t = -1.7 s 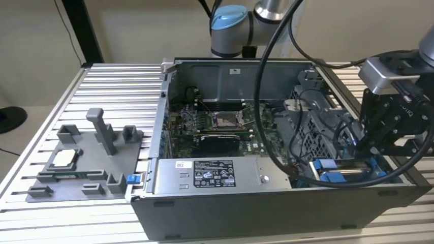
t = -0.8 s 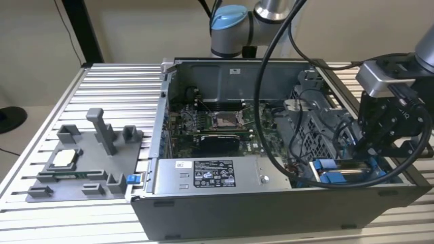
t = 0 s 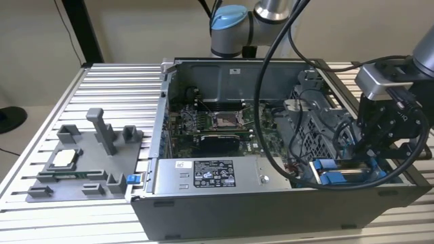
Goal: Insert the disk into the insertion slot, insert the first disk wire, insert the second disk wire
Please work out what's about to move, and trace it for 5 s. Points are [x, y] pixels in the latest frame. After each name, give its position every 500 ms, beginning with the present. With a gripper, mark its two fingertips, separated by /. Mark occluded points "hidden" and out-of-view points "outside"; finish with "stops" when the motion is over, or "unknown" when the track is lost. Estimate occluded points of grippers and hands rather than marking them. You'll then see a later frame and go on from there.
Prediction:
gripper: [359, 154]/[359, 154] [359, 155]/[359, 155] [358, 155]/[358, 155] [358, 156]/[358, 156] [357, 157]/[357, 157] [355, 159]/[355, 159] [355, 160]/[355, 160] [347, 137]/[371, 178] [349, 135]/[373, 176] [354, 128]/[379, 169] [359, 120]/[387, 161]

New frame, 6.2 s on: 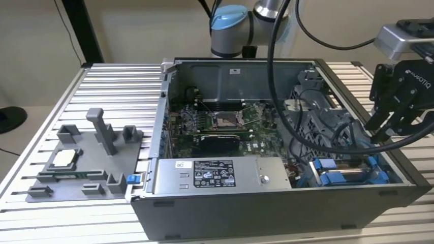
gripper: [365, 110]/[394, 149] [367, 109]/[397, 147] [368, 111]/[399, 149] [368, 113]/[399, 150] [368, 114]/[399, 151] [367, 115]/[398, 152] [367, 116]/[398, 153] [367, 116]/[398, 153] [367, 116]/[398, 153] [376, 138]/[376, 138] [376, 138]/[376, 138]

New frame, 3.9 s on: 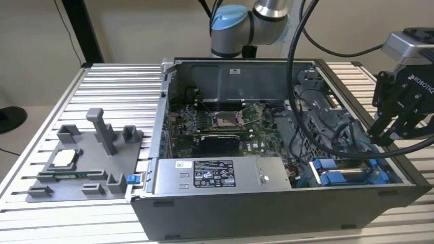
blue disk data cable: [366, 144] [366, 144] [366, 144] [366, 144] [364, 142] [360, 141] [355, 140] [351, 140] [347, 140] stops
gripper: [367, 116]/[398, 153] [376, 138]/[376, 138] [376, 138]/[376, 138] [377, 138]/[377, 138] [377, 133]/[377, 133] [370, 133]/[370, 133] [363, 135]/[363, 135] [357, 137]/[357, 137] [352, 139]/[352, 139] [355, 139]/[355, 139] [360, 139]/[360, 139]

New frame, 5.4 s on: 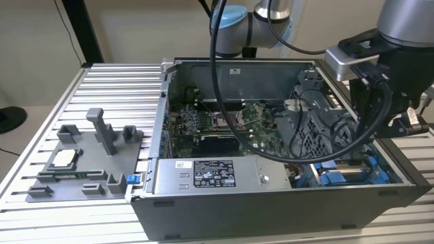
blue disk data cable: [349, 142] [349, 142] [349, 142] [348, 144] [347, 145] [345, 147] [344, 147] stops
gripper: [363, 139]/[363, 139] [363, 139]/[363, 139] [363, 139]/[363, 139] [362, 140]/[362, 140] [360, 143]/[360, 143] [359, 145]/[359, 145] [356, 147]/[356, 147] [354, 148]/[354, 148] stops

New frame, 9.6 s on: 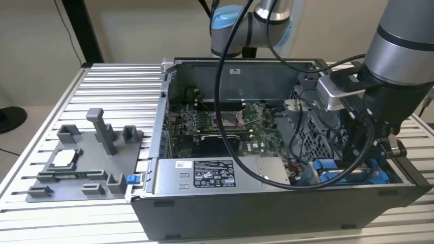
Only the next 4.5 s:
gripper: [350, 154]/[350, 154] [350, 154]/[350, 154] [351, 155]/[351, 155] [351, 155]/[351, 155] [351, 156]/[351, 156] [349, 158]/[349, 158] [348, 159]/[348, 159] [339, 135]/[365, 175] [345, 127]/[373, 167] [351, 118]/[381, 158]

